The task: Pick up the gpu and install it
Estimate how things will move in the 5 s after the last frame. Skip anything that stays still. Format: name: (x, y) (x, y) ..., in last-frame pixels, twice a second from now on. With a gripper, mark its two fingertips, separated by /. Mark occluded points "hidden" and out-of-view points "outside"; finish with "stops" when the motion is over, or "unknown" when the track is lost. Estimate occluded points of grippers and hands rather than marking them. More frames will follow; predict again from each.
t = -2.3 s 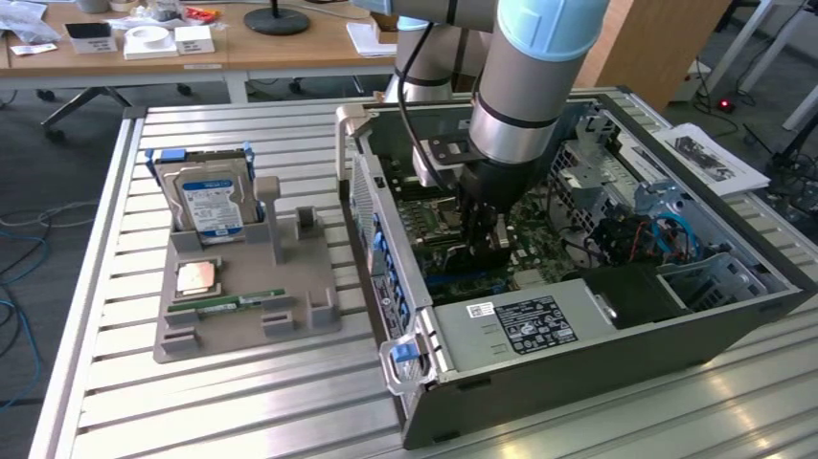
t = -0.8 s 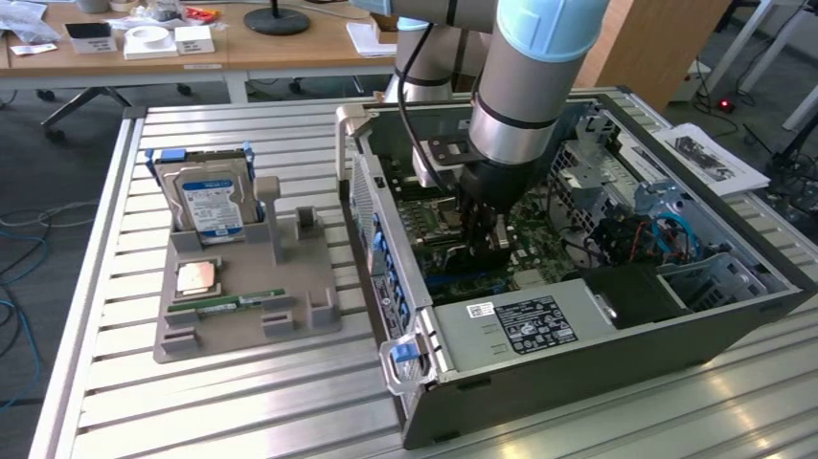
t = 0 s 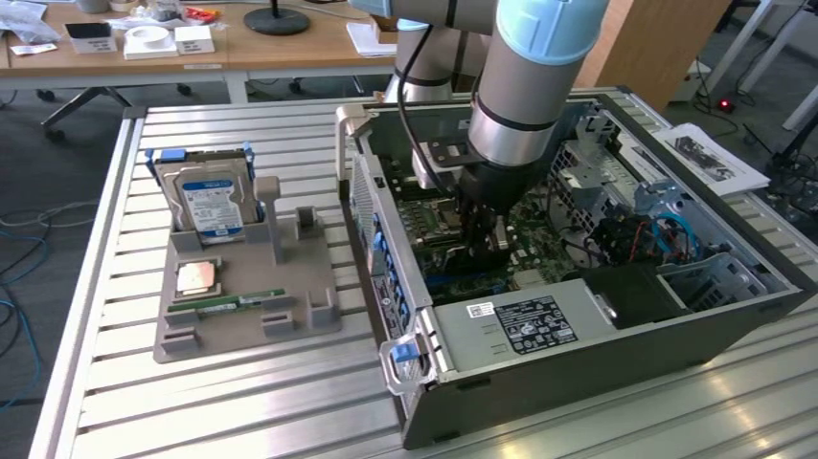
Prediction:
gripper: (465, 250)/(469, 260) (465, 250)/(469, 260) (464, 249)/(469, 261) (462, 240)/(472, 268) (461, 237)/(474, 270) (462, 234)/(475, 267) (464, 225)/(478, 259) (467, 215)/(481, 249) (470, 206)/(484, 240) (472, 198)/(487, 232) (473, 196)/(488, 230)

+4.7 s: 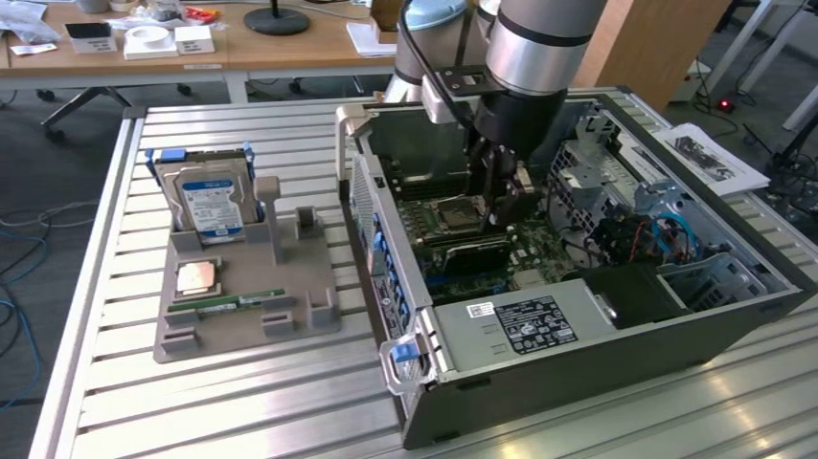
gripper: (473, 196)/(488, 230) (473, 196)/(488, 230) (473, 196)/(488, 230) (473, 196)/(488, 230) (474, 202)/(485, 226) (477, 208)/(482, 221) (479, 214)/(479, 214) (479, 214)/(479, 214) (479, 214)/(479, 214) (478, 218)/(478, 218) (477, 223)/(477, 223)

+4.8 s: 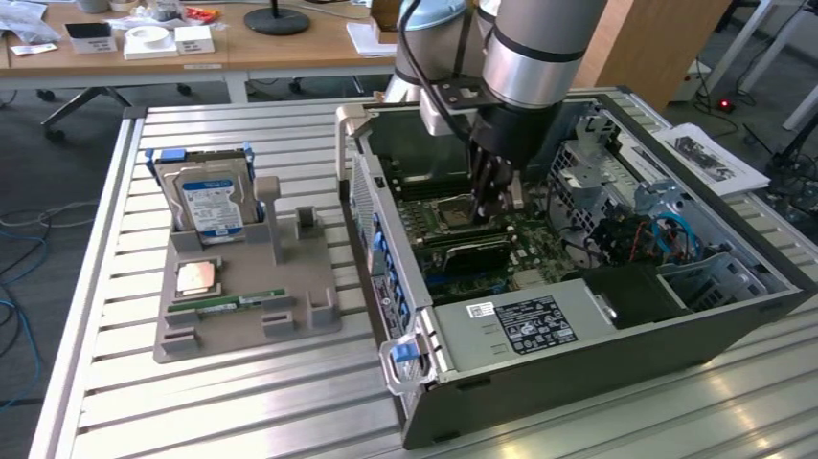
gripper: (477, 221)/(477, 221) (476, 225)/(476, 226) (475, 228)/(475, 228) (475, 228)/(475, 228) (475, 228)/(475, 228) (474, 230)/(475, 230) (473, 234)/(473, 234) stops

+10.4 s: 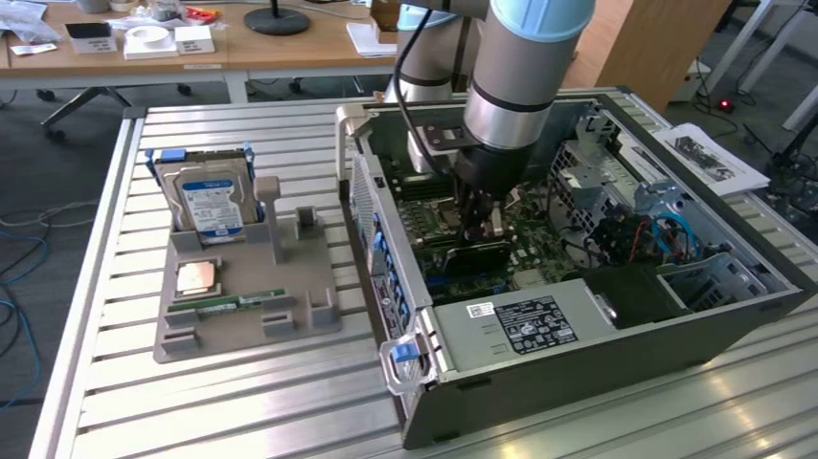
gripper: (464, 244)/(464, 244) (463, 244)/(464, 244) (463, 244)/(463, 245) (463, 244)/(463, 245) (463, 244)/(463, 245) (463, 244)/(463, 245) (463, 244)/(463, 244) (464, 240)/(464, 240) (466, 234)/(466, 234) (468, 227)/(468, 227) (470, 221)/(470, 222)

